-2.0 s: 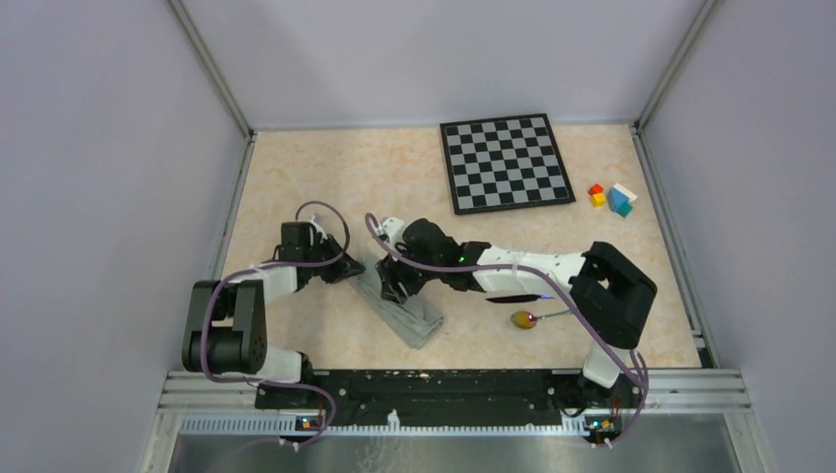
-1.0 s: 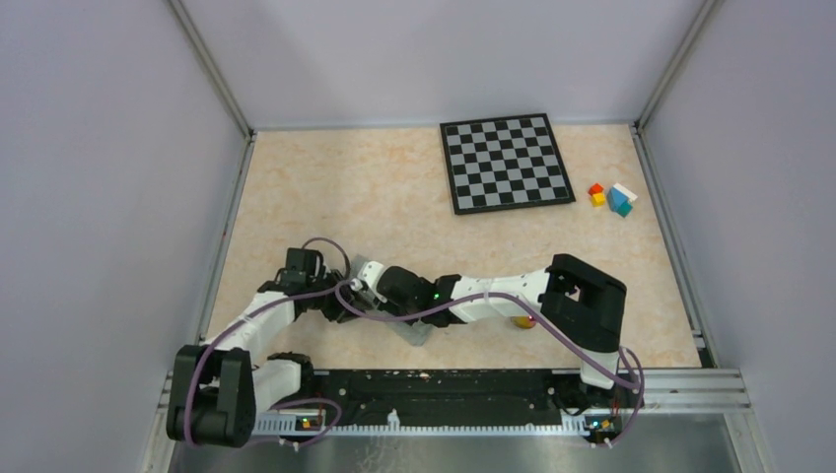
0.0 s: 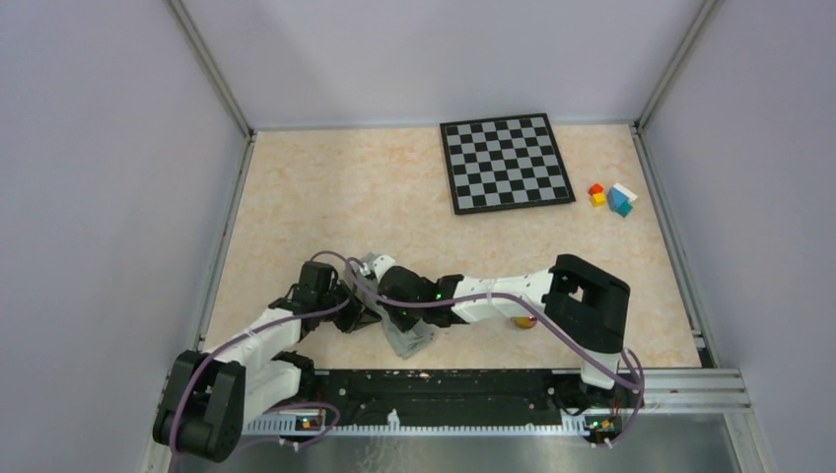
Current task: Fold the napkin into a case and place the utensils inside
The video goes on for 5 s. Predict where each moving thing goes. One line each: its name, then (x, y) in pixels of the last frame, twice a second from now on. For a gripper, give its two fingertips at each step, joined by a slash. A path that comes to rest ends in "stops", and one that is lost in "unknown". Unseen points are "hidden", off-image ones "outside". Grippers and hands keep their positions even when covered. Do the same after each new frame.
grey cloth napkin: (393, 307) (391, 307) (389, 307) (389, 307) (389, 307) (389, 305) (388, 304) (386, 301) (385, 296) (412, 278) (427, 274)
robot's left gripper: (379, 317)/(379, 317) (379, 315)/(379, 315) (362, 305)/(363, 304) (374, 287)/(374, 287) (370, 293)/(370, 293) (370, 293)/(370, 293) (366, 292)/(368, 291) (316, 227)/(332, 218) (319, 252)/(334, 243) (346, 260)/(359, 252) (395, 258)/(403, 253)
robot's right gripper: (393, 319)/(393, 319) (387, 319)/(387, 318) (387, 323)/(389, 322) (386, 324)/(390, 321) (375, 328)/(391, 308) (376, 333)/(387, 315) (387, 314)/(387, 313) (373, 306)/(374, 306) (387, 295)/(387, 295) (427, 277)/(428, 277) (445, 248)/(457, 249)

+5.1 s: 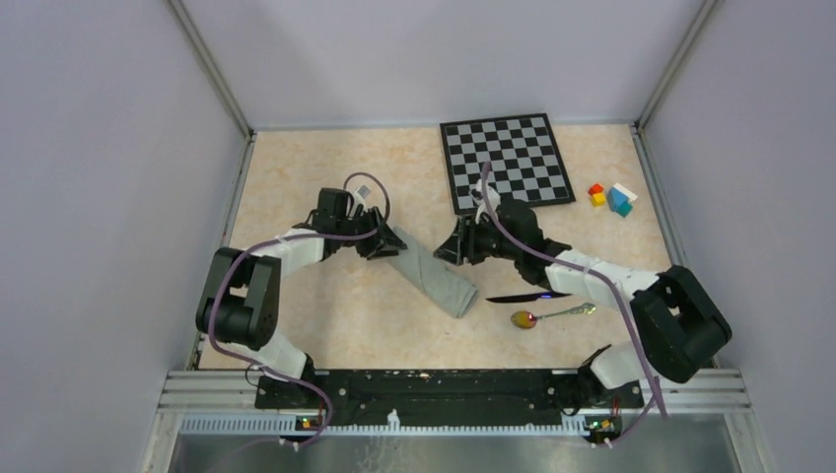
grey cloth napkin: (431, 273) (430, 270) (428, 267) (419, 262) (431, 253) (446, 249) (450, 251) (461, 258) stops
robot's left gripper: (399, 251)/(406, 246) (406, 240)/(413, 236) (397, 240)/(410, 236) (386, 289)/(398, 284) (389, 280)/(401, 275) (408, 231)/(418, 227) (412, 242)/(422, 238) (434, 271)/(444, 265) (421, 258)/(432, 254) (418, 259)/(431, 256) (416, 237)/(433, 241)
robot's right gripper: (436, 253)/(448, 250) (455, 295)/(459, 294) (454, 290)/(465, 287) (412, 305)/(422, 304) (454, 281)/(465, 281) (465, 250)/(480, 249) (487, 258)/(498, 257) (507, 255)/(524, 255) (489, 254)/(502, 254) (492, 261)/(508, 261) (512, 254)/(543, 263)

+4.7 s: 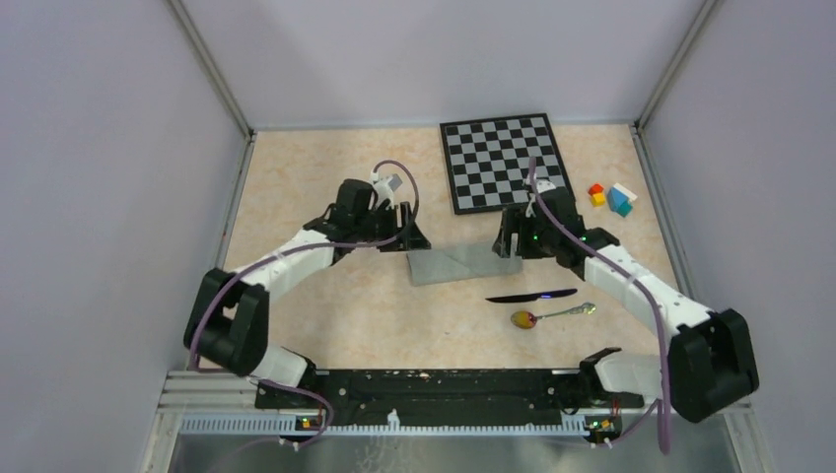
iridescent gold spoon: (553, 315) (553, 315) (553, 315) (544, 292) (536, 269) (528, 247) (519, 244) hidden hidden hidden hidden
robot's left gripper: (415, 247)/(430, 245) (413, 242)/(428, 250) (411, 258)/(423, 267) (408, 264)/(421, 273) (404, 265)/(418, 275) (394, 274)/(412, 272) (396, 276)/(408, 269) (400, 278)/(413, 271) (400, 272)/(412, 267) (400, 270)/(414, 264) (400, 264)/(413, 258)
robot's right gripper: (496, 247)/(523, 247) (542, 290)/(565, 310) (550, 314)/(560, 330) (549, 314)/(554, 321) (558, 316)/(558, 316) (529, 246)/(529, 246) (526, 244)/(526, 244) (508, 241)/(508, 241) (499, 246)/(499, 245) (494, 250)/(494, 250) (491, 250)/(491, 250)

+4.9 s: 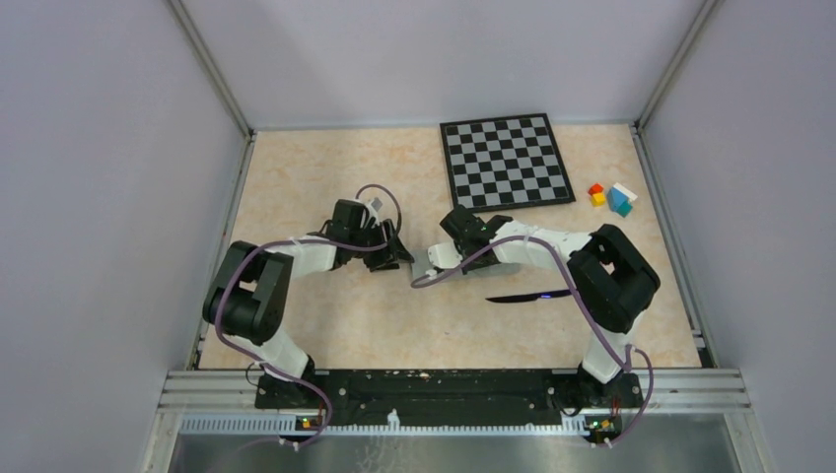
robot's left gripper: (400, 265)/(413, 259) (403, 262)/(411, 258) (404, 260)/(410, 258) (406, 260)/(410, 258) (407, 260)/(411, 258) (406, 259)/(410, 258) (406, 258)/(411, 256) (401, 257)/(413, 253) (387, 242)/(408, 237) (380, 235)/(402, 231) (379, 231)/(400, 227)
robot's right gripper: (491, 250)/(491, 250) (486, 252)/(486, 251) (475, 246)/(475, 246) (467, 247)/(466, 247) (454, 250)/(454, 250) (454, 251)/(454, 251) (455, 254)/(453, 245) (480, 243)/(491, 208) (516, 251)/(554, 268) (539, 282)/(553, 318) (539, 289)/(546, 310)

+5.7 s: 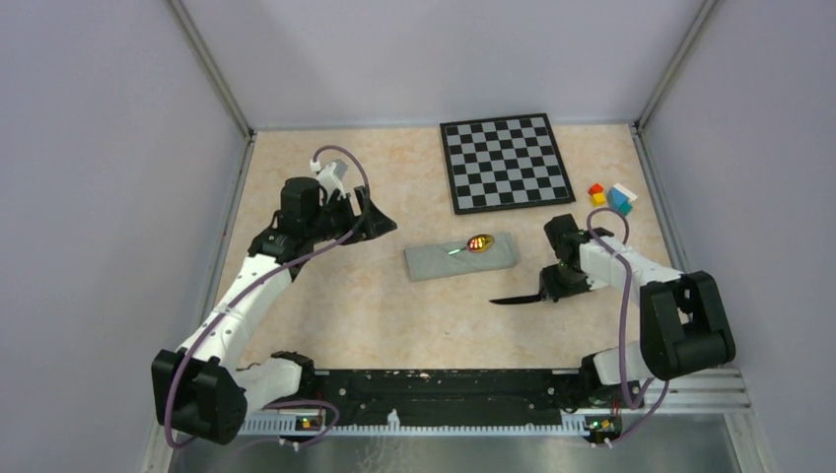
dark blue knife: (534, 298) (550, 266) (535, 253) (511, 254) (496, 254) (491, 253) (486, 254) (479, 255) (470, 257) stops
robot's left gripper: (373, 229)/(394, 224) (374, 236)/(394, 231) (384, 258)/(403, 251) (395, 270)/(409, 264) (400, 268)/(412, 263) (408, 270)/(416, 267) (409, 275)/(414, 273) stops
robot's right gripper: (545, 297)/(545, 298) (560, 257)/(561, 257) (522, 238)/(523, 238) (505, 259)/(505, 258) (508, 254)/(508, 253) (502, 251)/(502, 250) (496, 253)/(495, 252) (486, 256)/(486, 255) (470, 257)/(470, 257) (461, 260)/(461, 260) (459, 263)/(459, 262)

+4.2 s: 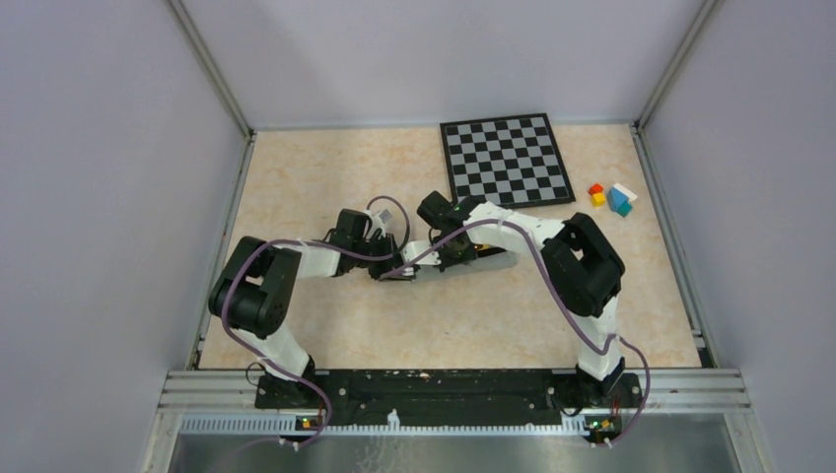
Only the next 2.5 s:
robot's left gripper: (412, 276)/(415, 275) (412, 276)/(415, 275) (412, 276)/(415, 275) (410, 275)/(414, 273) (388, 255)/(407, 252) (316, 139)/(349, 163)
robot's right gripper: (464, 259)/(463, 258) (460, 262)/(460, 261) (459, 263)/(459, 262) (464, 266)/(459, 246) (498, 236)/(514, 200) (649, 193)/(693, 185)

